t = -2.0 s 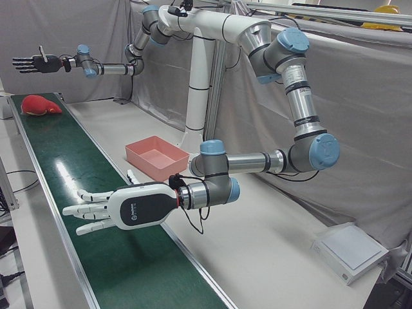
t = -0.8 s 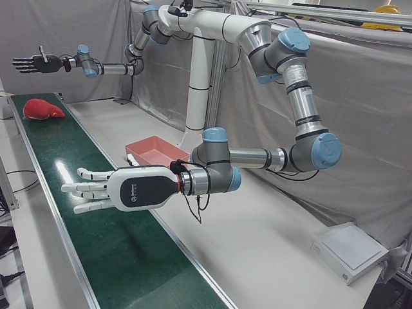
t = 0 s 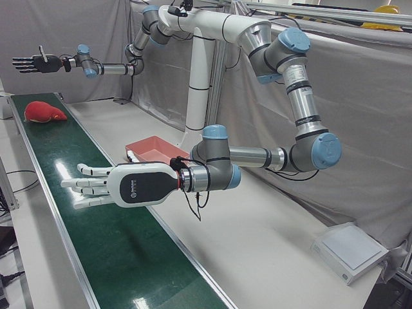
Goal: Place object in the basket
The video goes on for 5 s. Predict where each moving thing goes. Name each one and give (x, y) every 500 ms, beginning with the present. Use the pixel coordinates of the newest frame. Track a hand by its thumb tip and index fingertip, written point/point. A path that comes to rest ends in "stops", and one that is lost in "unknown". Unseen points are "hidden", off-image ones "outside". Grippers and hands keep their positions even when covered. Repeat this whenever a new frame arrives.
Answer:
red plush toy: (43, 112) (44, 114) (46, 116) (47, 118) (48, 120) (49, 122) (50, 124) (51, 126) (52, 128) (53, 130) (55, 132)
right robot hand: (129, 152)/(79, 166) (130, 147)/(80, 160) (130, 145)/(80, 156) (130, 142)/(81, 152) (131, 138)/(82, 148) (131, 137)/(83, 147) (131, 136)/(83, 146) stops

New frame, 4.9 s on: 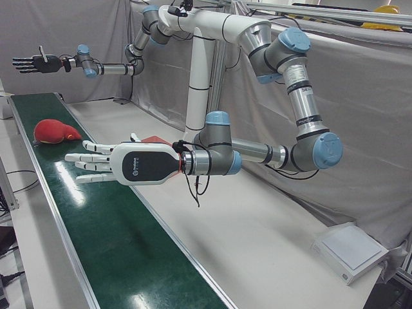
red plush toy: (55, 131) (56, 134) (58, 136) (59, 139) (60, 142) (62, 144) (64, 147) (65, 149) (67, 152) (69, 155) (70, 158)
right robot hand: (133, 135)/(84, 143) (133, 138)/(84, 148) (131, 143)/(83, 154) (125, 152)/(78, 166) (119, 161)/(72, 178) (117, 166)/(69, 184) (118, 166)/(69, 185) (119, 167)/(69, 185) stops

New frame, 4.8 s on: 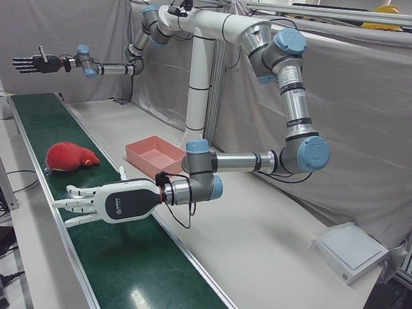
red plush toy: (70, 157) (72, 160) (74, 163) (76, 166) (78, 170) (80, 173) (81, 176) (84, 180) (87, 183) (91, 181) (94, 179)
right robot hand: (122, 167)/(68, 188) (121, 169)/(69, 189) (120, 170)/(70, 189) (119, 170)/(69, 190) (117, 169)/(63, 189) (115, 170)/(60, 189) (115, 169)/(62, 187) (113, 167)/(61, 184) (110, 165)/(57, 180) (108, 165)/(61, 178) (107, 166)/(65, 177)

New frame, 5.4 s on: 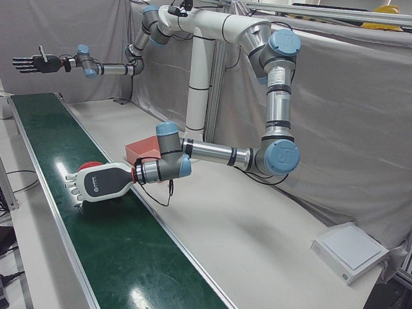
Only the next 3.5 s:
red plush toy: (97, 178) (120, 157) (143, 137) (157, 133) (160, 146) (163, 159) stops
right robot hand: (106, 166)/(68, 176) (128, 149)/(96, 157) (150, 132)/(123, 137) (163, 123)/(137, 128) (167, 122)/(138, 131) (170, 120)/(138, 133) (167, 114)/(135, 125) (166, 111)/(133, 120)

